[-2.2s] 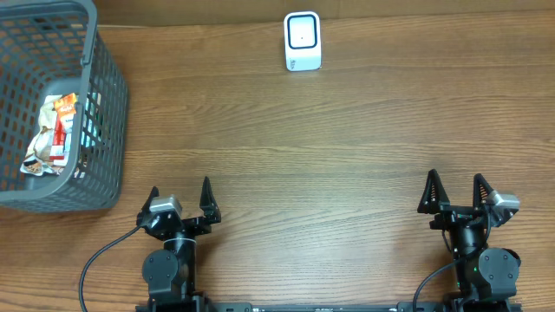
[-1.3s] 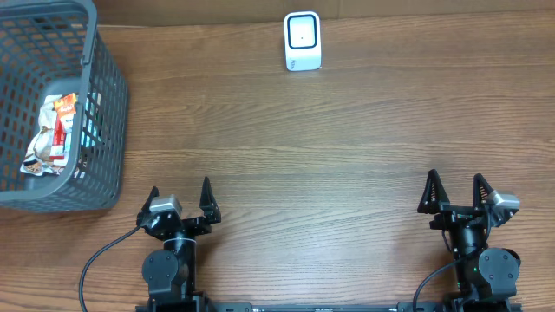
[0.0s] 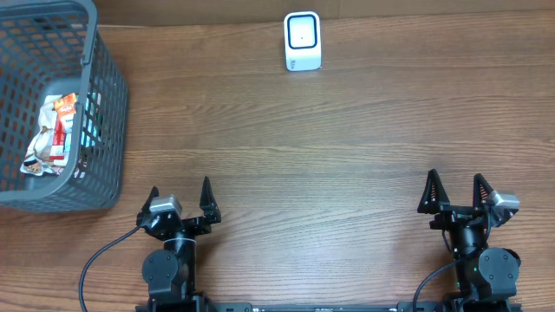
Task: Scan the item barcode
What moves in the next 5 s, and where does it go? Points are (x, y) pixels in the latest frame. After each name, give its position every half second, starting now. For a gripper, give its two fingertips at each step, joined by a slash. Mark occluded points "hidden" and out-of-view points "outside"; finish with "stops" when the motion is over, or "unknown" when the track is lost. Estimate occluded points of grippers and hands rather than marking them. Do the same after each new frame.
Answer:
robot's left gripper: (161, 187)/(205, 180) (161, 187)/(205, 180) (161, 187)/(205, 180) (159, 186)/(203, 179) (174, 184)/(217, 182) (182, 178)/(231, 193) (173, 137)/(228, 164) (166, 102)/(216, 113) (72, 78)/(124, 56) outside/(38, 96) (19, 140)/(58, 110)

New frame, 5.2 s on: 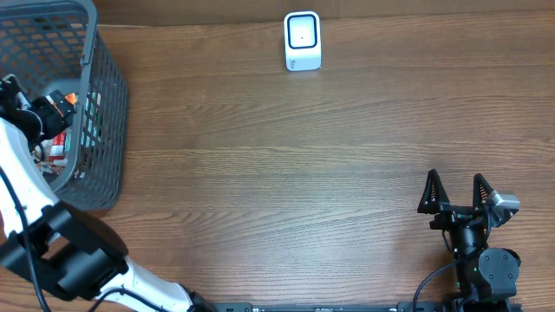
small orange packet: (67, 111) (67, 111) (67, 109) (68, 107) (68, 106) (41, 82) hidden hidden (251, 76) (336, 124) hidden
teal soft pouch: (80, 130) (80, 130) (80, 130) (79, 128) (79, 125) (55, 95) (20, 59) (122, 68) (258, 88) (335, 139) (341, 160)
robot's left gripper: (41, 137)/(77, 111) (70, 141)/(101, 118) (78, 136)/(107, 116) (84, 131)/(106, 118) (88, 128)/(105, 119) (55, 112)/(75, 101) outside (102, 63)/(129, 54) (246, 95)/(272, 99) (320, 141)/(342, 147) (329, 166)/(351, 171)

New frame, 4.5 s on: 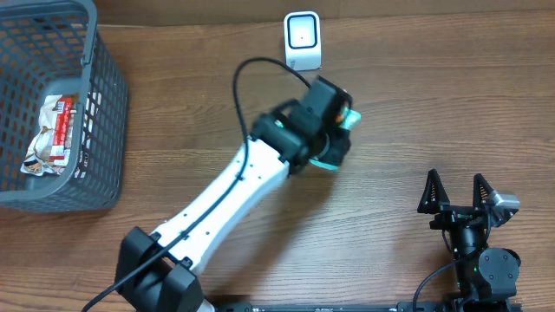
small orange packet: (336, 124) hidden hidden hidden hidden (340, 166) (340, 166) (340, 166) (341, 167) (341, 168) (329, 169)
teal soft pouch: (335, 139) (341, 160) (342, 168) stops
robot's left gripper: (320, 141)/(342, 147) (329, 166)/(351, 171) (329, 174)/(350, 178) (327, 176)/(361, 182) (330, 156)/(374, 167) (300, 143)/(329, 149) (324, 155)/(331, 158) (329, 164)/(336, 166) (329, 164)/(337, 166) (334, 168)/(336, 168) (339, 166)/(339, 166)

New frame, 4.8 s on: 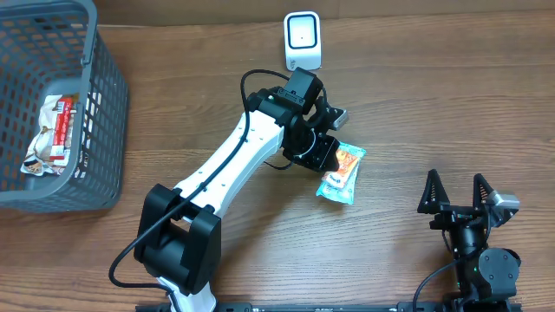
small orange packet: (341, 167) (311, 171) (281, 174) (269, 176) (269, 176) (268, 177) (268, 177) (268, 176) hidden hidden hidden
robot's left gripper: (335, 168)/(336, 168) (330, 156)/(330, 156) (288, 150)/(288, 150) (261, 153)/(275, 156) (265, 185)/(268, 185) (269, 179)/(269, 179) (266, 180)/(266, 180) (264, 185)/(264, 185) (267, 189)/(267, 189) (269, 186)/(269, 186) (270, 181)/(270, 181)

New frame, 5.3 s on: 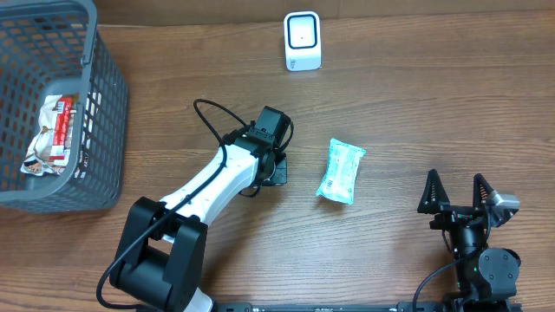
teal soft pouch: (341, 171) (341, 171) (341, 171) (341, 171) (341, 171) (341, 171) (341, 171) (340, 170) (339, 168) (304, 164) (294, 176)
robot's left gripper: (268, 177)/(269, 177) (268, 185)/(268, 185) (266, 199)/(266, 199) (266, 205)/(266, 205) (243, 139)/(261, 137) (266, 141)/(282, 140) (318, 150)/(341, 154) (321, 161)/(338, 163) (335, 162)/(335, 162) (293, 151)/(293, 151) (286, 168)/(286, 168)

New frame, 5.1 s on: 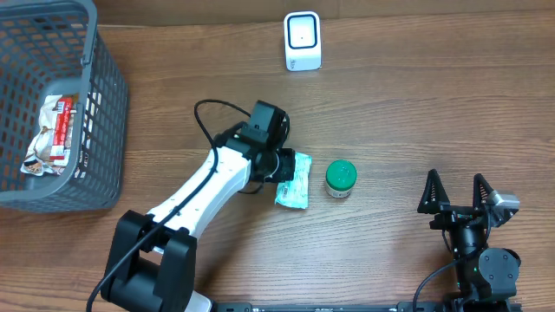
small orange packet: hidden hidden hidden (263, 174) (265, 195) (274, 203) (276, 205) (272, 201) (266, 196) (262, 192) (261, 191)
robot's left gripper: (286, 171)/(287, 171) (287, 173)/(300, 173) (276, 148)/(286, 147) (256, 147)/(256, 147) (255, 182)/(255, 182) (263, 191)/(263, 191) (264, 182)/(265, 182) (274, 196)/(277, 197) (267, 199)/(267, 199) (252, 183)/(257, 182) (246, 175)/(253, 174)

